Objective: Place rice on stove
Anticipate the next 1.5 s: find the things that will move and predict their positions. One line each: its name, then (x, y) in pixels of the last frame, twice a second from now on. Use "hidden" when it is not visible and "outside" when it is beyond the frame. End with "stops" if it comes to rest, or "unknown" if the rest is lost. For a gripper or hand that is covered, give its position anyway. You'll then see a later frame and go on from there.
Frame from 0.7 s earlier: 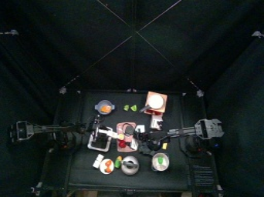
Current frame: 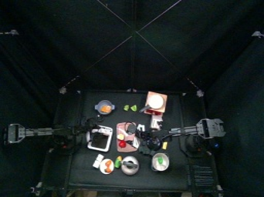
white toy knife: (100, 131) (97, 136) (97, 138) (97, 139)
robot's left gripper: (101, 132) (100, 138) stops

